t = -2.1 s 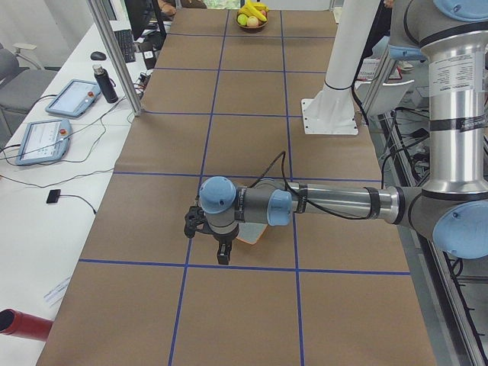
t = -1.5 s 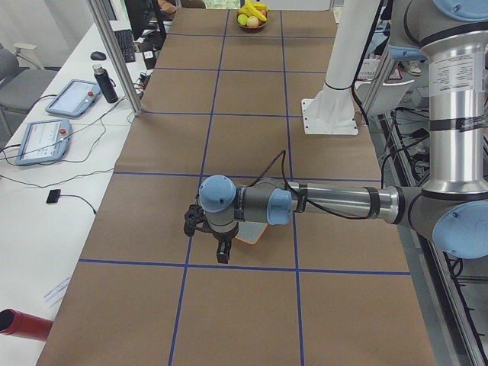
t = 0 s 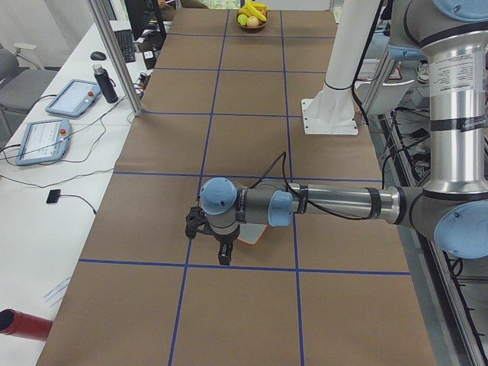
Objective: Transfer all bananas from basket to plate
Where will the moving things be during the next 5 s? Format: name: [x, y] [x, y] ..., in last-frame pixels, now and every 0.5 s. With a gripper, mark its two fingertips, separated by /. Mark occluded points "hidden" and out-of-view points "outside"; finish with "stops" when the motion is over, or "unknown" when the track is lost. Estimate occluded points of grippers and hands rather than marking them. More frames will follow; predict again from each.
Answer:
long yellow banana: [255, 11] [255, 11] [255, 11] [255, 11] [253, 8] [251, 6] [242, 5] [222, 13] [214, 28] [209, 41] hidden
robot's left gripper: [228, 259]/[232, 232] [228, 260]/[232, 233] [228, 260]/[232, 233] [227, 259]/[231, 232] [226, 258]/[231, 232] [226, 258]/[231, 232] [219, 252]/[225, 225] [194, 229]/[209, 206] [175, 189]/[192, 171] [194, 143]/[207, 126] [216, 108]/[226, 90]
robot's right gripper: [254, 1]/outside [249, 9]/[251, 0] [249, 11]/[251, 1] [251, 13]/[252, 3] [252, 13]/[253, 6] [250, 11]/[250, 7] [242, 9]/[242, 4] [221, 14]/[222, 10] [209, 32]/[210, 29] [204, 43]/[207, 42] [207, 53]/[211, 53]

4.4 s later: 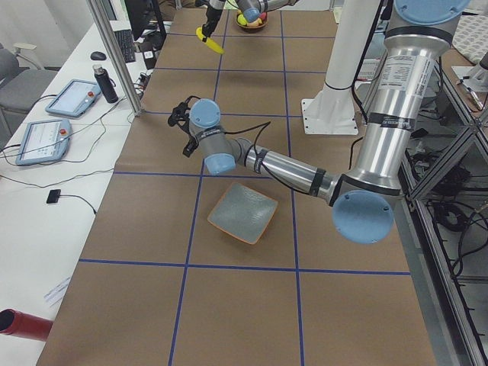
long yellow banana: [209, 41] hidden hidden hidden hidden hidden hidden hidden hidden [227, 185] [228, 199]
robot's left gripper: [189, 153]/[203, 135] [212, 113]/[223, 96] [225, 97]/[234, 79] [233, 92]/[243, 74] [239, 91]/[248, 74] [244, 85]/[248, 79] [243, 87]/[247, 81] [241, 113]/[244, 106] [241, 161]/[243, 153] [246, 200]/[247, 192] [249, 210]/[251, 200]
robot's right gripper: [204, 41]/[207, 39] [206, 50]/[210, 50] [214, 61]/[218, 62] [221, 67]/[226, 68] [223, 69]/[228, 71] [224, 70]/[228, 71] [221, 63]/[230, 66] [214, 51]/[223, 53] [210, 41]/[218, 39] [216, 25]/[220, 21] [221, 13]/[223, 8]

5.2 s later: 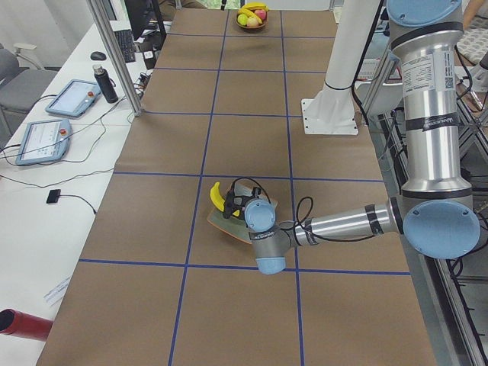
long yellow banana: [228, 206] hidden hidden hidden hidden hidden hidden hidden [246, 210] stops
robot's left gripper: [250, 212]/[253, 199] [244, 208]/[250, 185] [228, 194]/[235, 172] [226, 192]/[234, 169] [225, 190]/[234, 168] [226, 190]/[234, 168] [225, 191]/[234, 169] [226, 192]/[233, 170] [215, 180]/[224, 158] [205, 153]/[211, 131] [208, 133]/[208, 111]
robot's right gripper: [223, 10]/[224, 4] [229, 3]/outside [243, 3]/outside [252, 3]/outside [253, 6]/outside [254, 9]/[253, 2] [253, 8]/[252, 4] [246, 1]/outside outside outside [218, 3]/[222, 2]

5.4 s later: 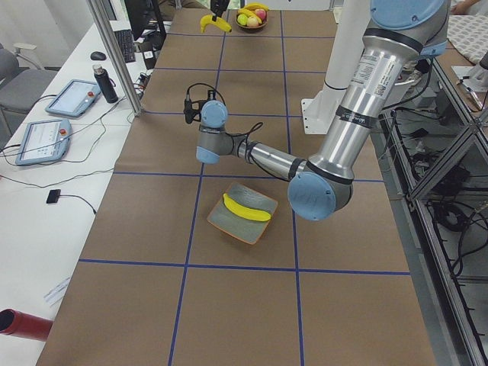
curved yellow banana: [216, 22] [219, 39] [223, 50] [226, 58] [229, 61] [231, 65] [233, 68] [235, 69] [235, 75] [233, 89] [230, 130]
robot's left gripper: [212, 119]/[211, 98] [232, 91]/[231, 70] [249, 81]/[250, 60] [252, 80]/[253, 59] [255, 79]/[257, 58] [257, 76]/[258, 58] [257, 73]/[259, 61] [258, 73]/[259, 62] [257, 72]/[258, 64] [254, 87]/[255, 79] [252, 134]/[254, 126]
robot's right gripper: [214, 21]/[218, 20] [217, 37]/[221, 37] [222, 51]/[226, 51] [228, 55]/[232, 56] [233, 58]/[236, 59] [236, 60]/[239, 62] [239, 62]/[242, 64] [240, 62]/[243, 64] [237, 58]/[241, 60] [221, 44]/[228, 46] [218, 39]/[224, 37]

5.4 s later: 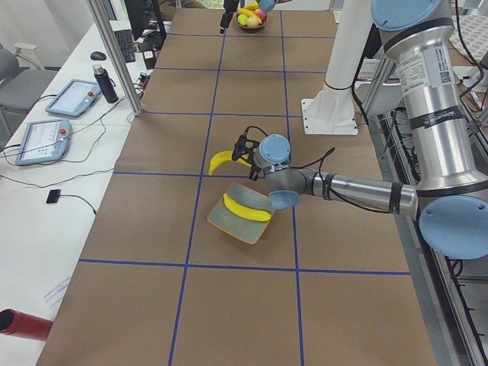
curved yellow banana: [229, 159] [221, 198] [227, 205] [234, 209] [239, 211] stops
robot's left gripper: [252, 169]/[255, 161] [245, 215]/[249, 208] [247, 228]/[251, 221] [247, 230]/[257, 215] [243, 215]/[257, 196] [233, 205]/[248, 187] [232, 203]/[246, 185] [231, 202]/[246, 185] [230, 201]/[245, 183] stops
robot's right gripper: [221, 34]/[226, 28] [230, 20]/[232, 13] [236, 9]/[236, 2] [239, 7]/[239, 0] [242, 5]/outside [248, 4]/outside [242, 6]/outside [239, 13]/[243, 6] [240, 13]/[245, 6] [240, 16]/[244, 9] [240, 17]/[242, 13]

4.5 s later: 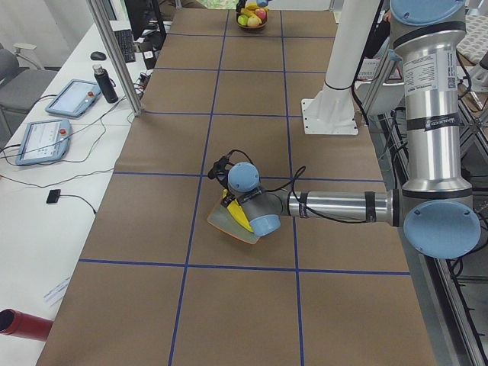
yellow banana: [249, 14] [246, 10] [243, 6] [240, 2] [231, 9] [222, 17] [216, 24] [222, 35] [229, 45] [234, 56] [236, 66]
robot's left gripper: [228, 200]/[243, 182] [227, 199]/[242, 182] [223, 201]/[238, 183] [218, 190]/[232, 171] [204, 156]/[214, 137] [203, 116]/[212, 98] [222, 78]/[229, 59] [239, 69]/[247, 50] [245, 69]/[253, 51] [247, 70]/[256, 52] [251, 66]/[255, 57]
robot's right gripper: [240, 16]/[244, 9] [240, 17]/[242, 13] [237, 11]/[238, 7] outside outside [210, 1]/outside [204, 19]/[207, 19] [213, 35]/[215, 36] [225, 46]/[228, 48] [230, 52]/[232, 55] [230, 51]/[233, 54]

